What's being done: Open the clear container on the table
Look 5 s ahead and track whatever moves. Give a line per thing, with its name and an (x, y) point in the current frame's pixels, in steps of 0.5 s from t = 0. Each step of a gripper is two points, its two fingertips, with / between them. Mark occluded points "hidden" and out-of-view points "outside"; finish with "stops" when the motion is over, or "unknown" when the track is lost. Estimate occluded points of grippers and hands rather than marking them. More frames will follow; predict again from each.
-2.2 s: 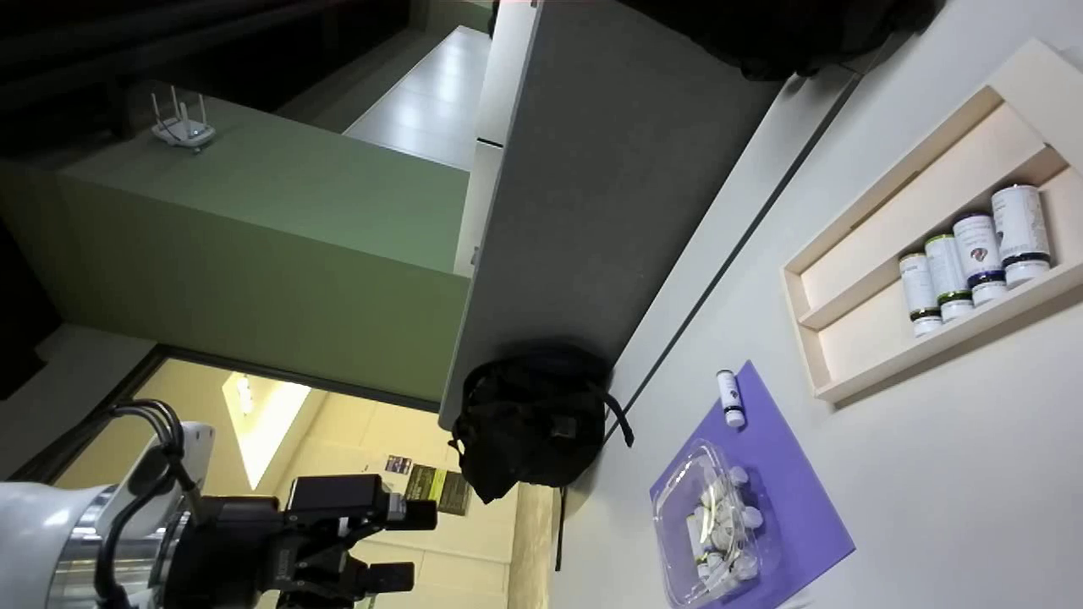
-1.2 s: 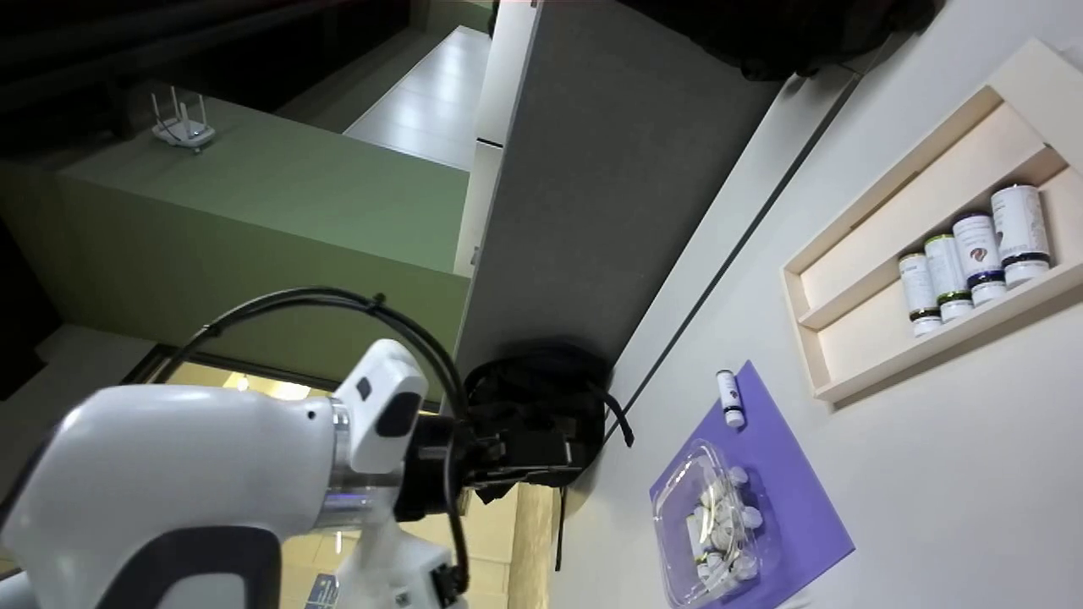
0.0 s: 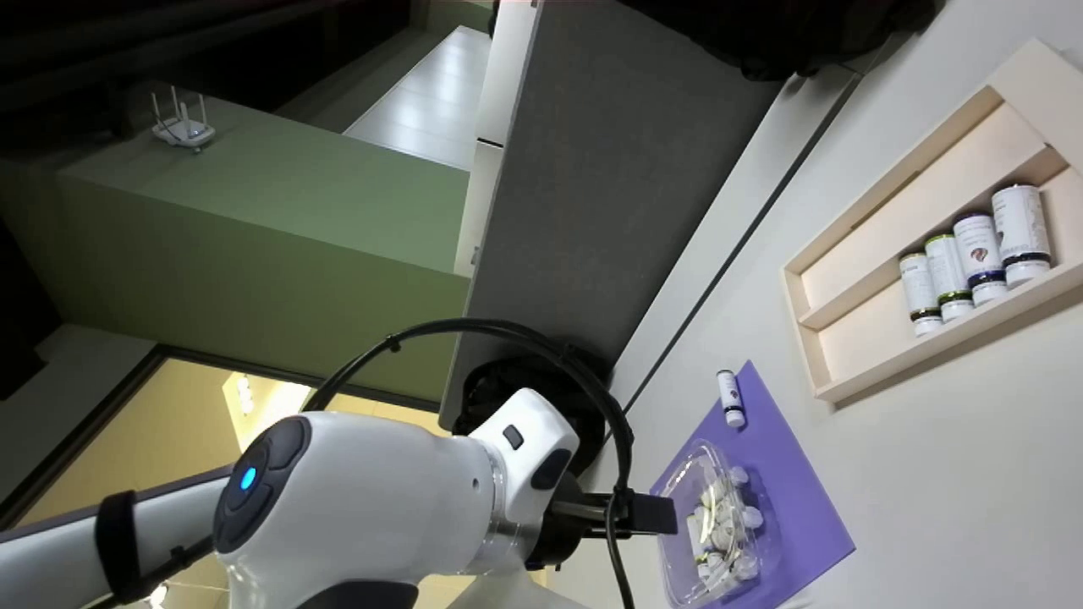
gripper: (669, 521)/(597, 525) (737, 540)/(654, 541) (779, 548)/(692, 547) (772, 528)/(689, 533) (743, 512)/(665, 519) (724, 505)/(647, 509) (698, 491)/(621, 491) (667, 473)/(591, 464) (655, 451)/(581, 440) (662, 416)/(591, 408) (663, 394)/(595, 387)

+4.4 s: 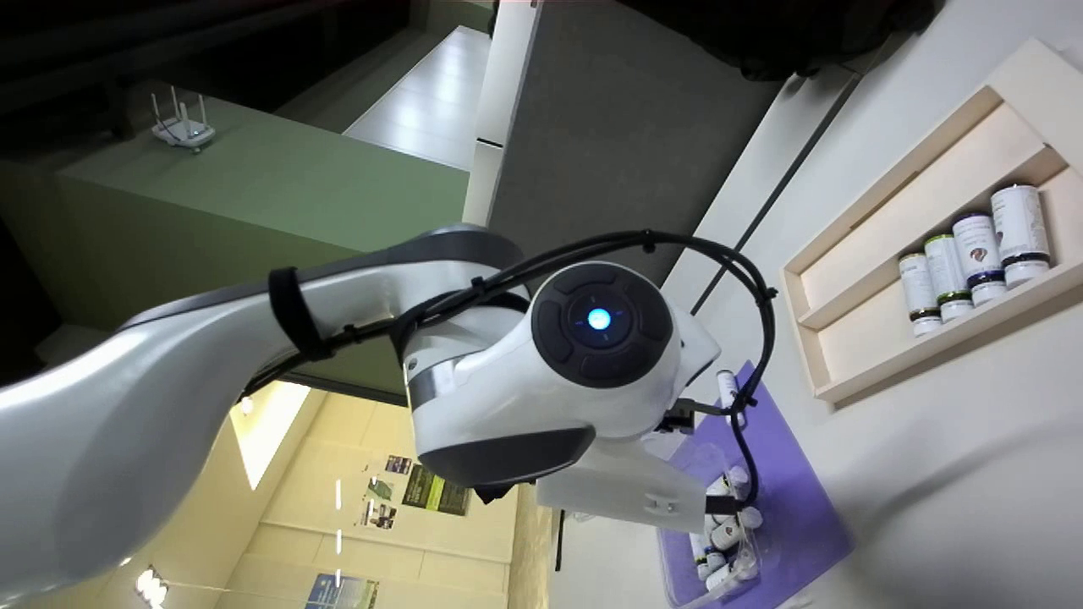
gripper: (662, 426)/(590, 416) (658, 392)/(589, 387) (715, 442)/(642, 427) (745, 514)/(667, 493) (734, 535)/(655, 515) (740, 548)/(662, 522) (718, 525)/(642, 504) (716, 531)/(640, 507) (734, 552)/(657, 520) (745, 566)/(667, 533) (729, 545)/(651, 521)

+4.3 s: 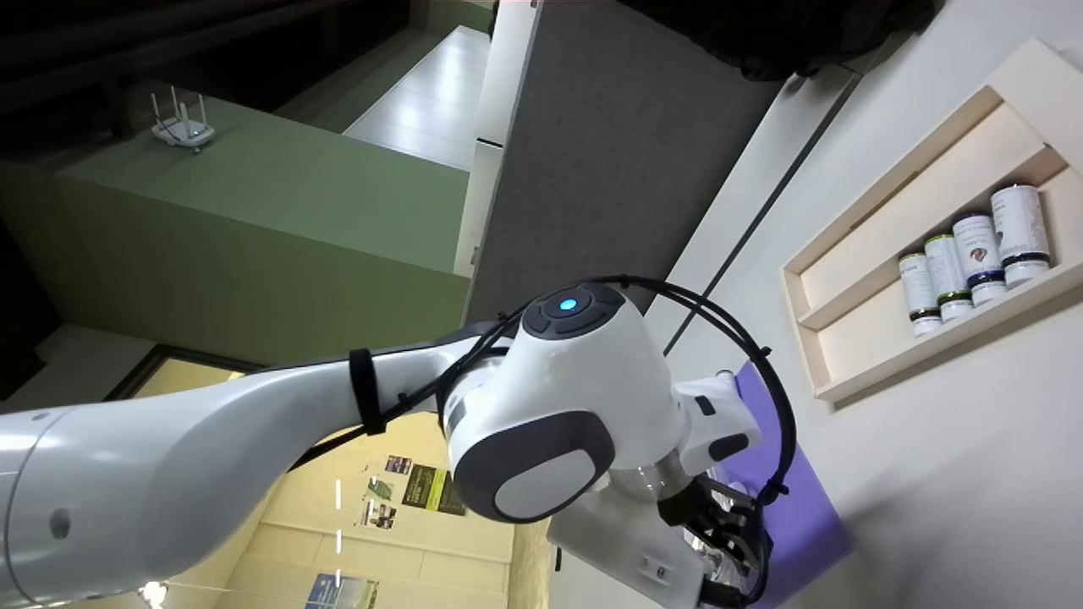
clear plastic container lid: (696, 523) (692, 520) (689, 517) (685, 514) (677, 507) (677, 507) (676, 507) (672, 501) (668, 494) (665, 484) (662, 474)
gripper: (745, 565)/(668, 531) (737, 557)/(660, 528) (712, 535)/(635, 518) (694, 525)/(618, 511) (693, 505)/(618, 495) (695, 505)/(620, 495) (695, 505)/(620, 495) (688, 510)/(614, 503) (669, 496)/(598, 495) (648, 477)/(579, 484) (630, 465)/(563, 478)

